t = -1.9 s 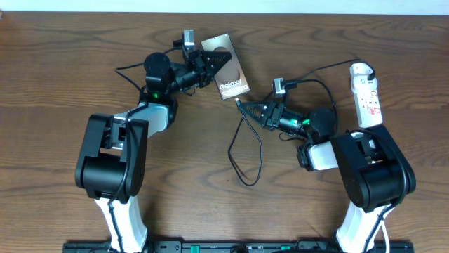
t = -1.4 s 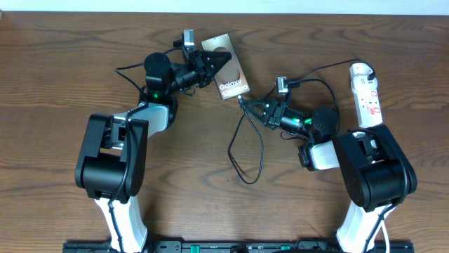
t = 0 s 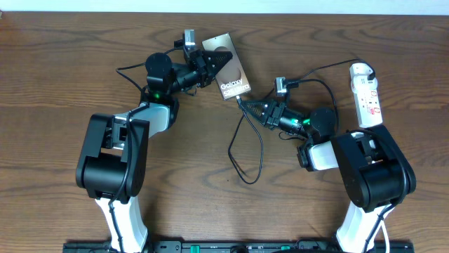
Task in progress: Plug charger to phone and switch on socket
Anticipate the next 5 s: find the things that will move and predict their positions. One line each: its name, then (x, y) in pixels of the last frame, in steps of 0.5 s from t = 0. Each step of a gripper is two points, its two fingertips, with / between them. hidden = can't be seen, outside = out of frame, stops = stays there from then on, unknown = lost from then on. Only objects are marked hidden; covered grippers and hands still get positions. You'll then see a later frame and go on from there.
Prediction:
Galaxy smartphone: (227, 66) (227, 66) (227, 66) (227, 63) (228, 67) (229, 71) (229, 75) (215, 80) (215, 93) (215, 107) (214, 115)
black charging cable: (264, 116) (264, 116) (271, 114) (269, 113) (266, 115) (263, 117) (260, 119) (257, 122) (255, 127) (252, 132) (253, 134)
robot's left gripper: (231, 54)/(232, 54) (232, 54)/(232, 54) (232, 54)/(232, 54) (231, 51)/(231, 51) (231, 51)/(232, 51) (235, 63)/(235, 62) (235, 64)/(236, 63) (221, 70)/(221, 69) (223, 93)/(224, 93) (222, 105)/(223, 104) (219, 109)/(227, 103)
robot's right gripper: (242, 104)/(242, 104) (242, 103)/(242, 103) (246, 100)/(246, 100) (244, 96)/(244, 96) (244, 95)/(244, 95) (240, 102)/(240, 102) (240, 102)/(240, 104) (263, 93)/(263, 92) (264, 104)/(271, 102) stops

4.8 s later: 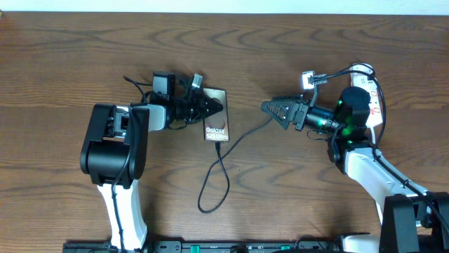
Galaxy smartphone: (215, 115) (211, 115) (207, 115) stops
black charging cable: (251, 135) (255, 132) (259, 130) stops
robot's left gripper: (221, 108)/(222, 107) (216, 111)/(228, 101) (198, 118)/(213, 106) (174, 123)/(193, 108) (148, 115)/(176, 107) (164, 107)/(197, 106) stops
robot's right gripper: (263, 104)/(272, 100) (263, 105)/(272, 100) (267, 105)/(277, 103) (275, 107)/(289, 109) (326, 88)/(352, 93) (374, 98)/(374, 98) (379, 95)/(379, 95) (385, 87)/(385, 87) (379, 88)/(379, 88) stops

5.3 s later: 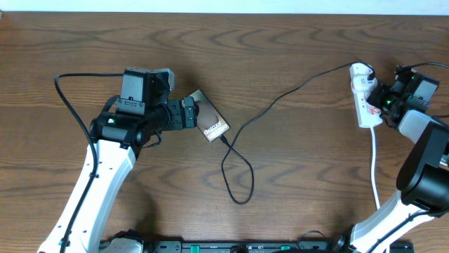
robot's right gripper: (375, 89)/(375, 89) (375, 89)/(375, 89) (374, 89)/(374, 89) (373, 89)/(373, 89) (372, 90)/(372, 90) (369, 92)/(369, 92) (319, 96)/(319, 96) (329, 99)/(330, 99) (318, 160)/(358, 151) (318, 175)/(357, 167) (318, 175)/(357, 167)

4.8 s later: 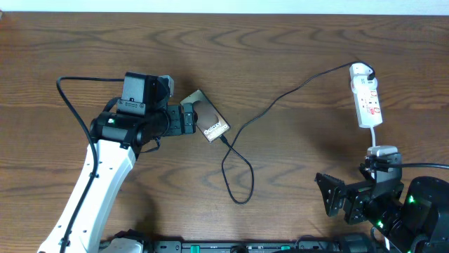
robot's left gripper: (164, 118)/(197, 116) (164, 117)/(197, 115) (96, 125)/(141, 120) (72, 157)/(115, 142) (94, 149)/(132, 139) (106, 150)/(139, 140) stops
robot's right gripper: (318, 175)/(357, 167) (318, 175)/(357, 167) (318, 175)/(357, 167) (318, 175)/(357, 168) (318, 175)/(357, 168) (318, 176)/(357, 168) (318, 176)/(357, 168) (318, 176)/(357, 168) (324, 167)/(366, 161) (307, 147)/(344, 134) (300, 154)/(334, 141)

